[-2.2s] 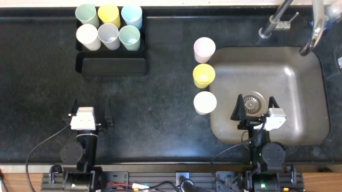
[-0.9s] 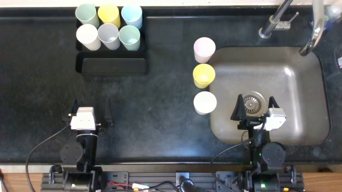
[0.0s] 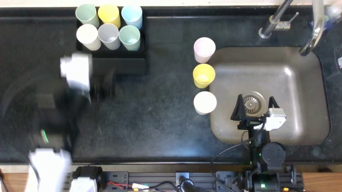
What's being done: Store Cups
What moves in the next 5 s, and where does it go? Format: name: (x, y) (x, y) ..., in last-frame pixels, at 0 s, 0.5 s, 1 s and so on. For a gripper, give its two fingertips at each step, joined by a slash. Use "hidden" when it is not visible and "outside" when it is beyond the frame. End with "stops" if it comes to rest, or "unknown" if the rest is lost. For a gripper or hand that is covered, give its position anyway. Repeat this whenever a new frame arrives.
pink cup: (204, 50) (204, 50) (204, 50) (199, 48) (193, 46) (121, 52) (80, 56) (83, 54) stops
left gripper: (81, 69)/(113, 69) (170, 22)/(193, 13) (181, 47)/(201, 35) (182, 47)/(194, 40) (183, 47)/(188, 44) (113, 59)/(116, 56) (72, 63)/(76, 60) (75, 59)/(79, 57) (76, 60)/(79, 57) (75, 60)/(79, 57) (75, 62)/(81, 56)

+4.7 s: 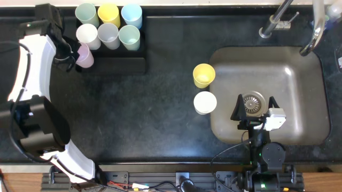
yellow cup: (204, 76) (204, 76) (204, 76) (204, 76) (204, 76) (204, 76) (181, 70) (142, 60) (104, 51) stops
left gripper: (75, 60)/(79, 57) (74, 64)/(83, 56) (78, 63)/(96, 49) (183, 85)/(202, 70) (187, 86)/(205, 73) (192, 84)/(201, 78) (172, 77)/(176, 74) (134, 67)/(138, 64) (97, 57)/(100, 54) stops

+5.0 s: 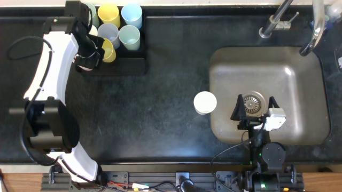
yellow cup: (104, 50) (105, 55) (106, 57) (107, 60) stops
left gripper: (97, 55)/(100, 53) (97, 60)/(101, 57) (99, 63)/(102, 60) (100, 65)/(103, 63) (95, 72)/(106, 61) (85, 82)/(107, 71) (75, 94)/(104, 89) (74, 98)/(106, 97) stops
right gripper: (240, 94)/(271, 97) (240, 94)/(271, 97) (240, 94)/(271, 97) (240, 94)/(271, 97) (240, 94)/(271, 97) (240, 94)/(271, 97) (240, 94)/(271, 97) (240, 94)/(271, 97) (240, 94)/(271, 97) (240, 94)/(271, 97) (234, 98)/(264, 98)

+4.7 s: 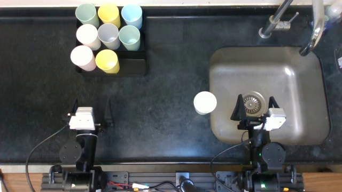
white cup: (205, 103) (205, 103) (205, 103) (205, 103) (206, 102) (204, 89) (164, 61) (136, 52) (134, 60) stops
right gripper: (240, 94)/(271, 97) (230, 101)/(260, 99) (220, 106)/(247, 99) (209, 101)/(231, 89) (210, 97)/(219, 91) (209, 84)/(213, 82) (170, 58)/(173, 55) (142, 49)/(145, 47) (139, 56)/(142, 53) (140, 59)/(144, 56) (139, 60)/(145, 55)

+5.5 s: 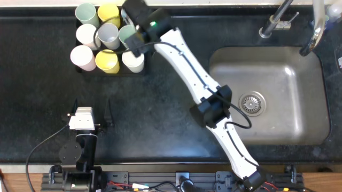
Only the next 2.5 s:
right gripper: (134, 49)/(153, 35) (184, 69)/(208, 63) (234, 90)/(263, 90) (258, 92)/(293, 99) (253, 93)/(287, 101) (252, 92)/(285, 100)

